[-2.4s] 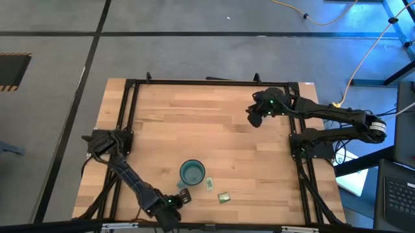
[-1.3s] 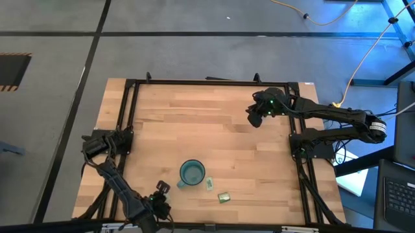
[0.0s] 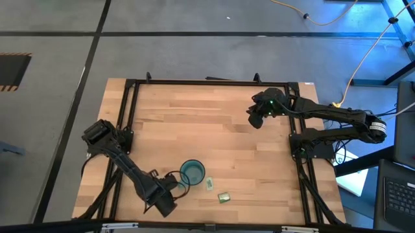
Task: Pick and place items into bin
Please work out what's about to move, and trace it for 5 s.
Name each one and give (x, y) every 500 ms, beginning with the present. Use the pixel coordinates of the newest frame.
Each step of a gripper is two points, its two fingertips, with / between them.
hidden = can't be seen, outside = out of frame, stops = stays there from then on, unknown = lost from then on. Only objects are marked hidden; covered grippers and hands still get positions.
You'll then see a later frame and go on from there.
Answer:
robot's left gripper: (163, 189)/(166, 194) (164, 191)/(166, 195) (164, 192)/(164, 192) (171, 161)/(172, 161) (187, 106)/(188, 106) (222, 102)/(222, 102) (225, 109)/(225, 109) (222, 111)/(223, 111) (221, 108)/(221, 108) stops
robot's right gripper: (247, 112)/(249, 109) (247, 112)/(249, 109) (247, 112)/(249, 109) (243, 109)/(245, 106) (232, 117)/(232, 112) (223, 119)/(223, 114) (223, 115)/(224, 110) (221, 115)/(222, 110) stops

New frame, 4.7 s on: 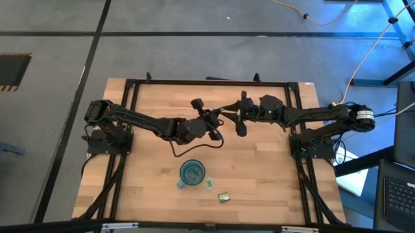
small green packet: (221, 110) (221, 110) (222, 110) (245, 104) (260, 102) (261, 105) (262, 107) hidden (263, 107) stops
robot's left gripper: (220, 108)/(220, 108) (220, 109)/(220, 109) (218, 107)/(219, 111) (206, 119)/(207, 124) (206, 125)/(207, 130) (206, 128)/(207, 133) (208, 132)/(208, 137) (206, 136)/(205, 141) (206, 142)/(205, 147) (208, 137)/(207, 142) (195, 136)/(195, 142)
robot's right gripper: (220, 113)/(221, 108) (221, 111)/(221, 111) (221, 112)/(221, 112) (249, 102)/(249, 102) (264, 105)/(264, 105) (264, 109)/(265, 108) (264, 98)/(269, 95) (252, 124)/(253, 118) (235, 177)/(233, 170) (226, 196)/(224, 190) (226, 197)/(225, 191)

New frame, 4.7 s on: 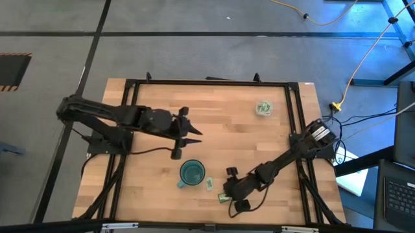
small green packet: (224, 197) (224, 197) (229, 191) (243, 148) hidden hidden hidden hidden hidden hidden (263, 109)
robot's left gripper: (202, 134)/(202, 140) (189, 135)/(189, 140) (175, 132)/(175, 137) (168, 131)/(168, 136) (162, 121)/(162, 126) stops
robot's right gripper: (226, 196)/(224, 190) (227, 196)/(226, 192) (231, 192)/(231, 192) (246, 148)/(246, 148) (267, 115)/(267, 115) (267, 106)/(267, 106) (265, 109)/(265, 109) (260, 103)/(264, 100) (233, 136)/(234, 131) (220, 172)/(218, 166) (210, 184)/(209, 178)

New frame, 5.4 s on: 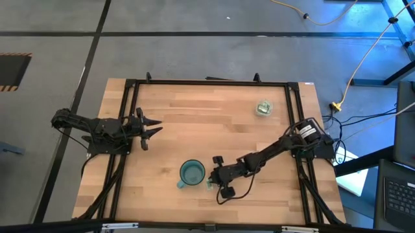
small pale green packet: (209, 184) (209, 181) (232, 151) (257, 113) (261, 107) stops
robot's left gripper: (162, 123)/(163, 127) (162, 123)/(163, 127) (162, 123)/(163, 127) (162, 123)/(163, 127) (162, 123)/(163, 127) (162, 123)/(163, 127) (162, 120)/(163, 125) (159, 112)/(161, 116) (159, 105)/(161, 110) stops
robot's right gripper: (210, 182)/(209, 179) (211, 179)/(211, 179) (226, 153)/(226, 153) (267, 107)/(267, 107) (266, 105)/(266, 105) (268, 106)/(268, 106) (264, 106)/(268, 103) (270, 103)/(274, 100) (270, 107)/(274, 104) stops

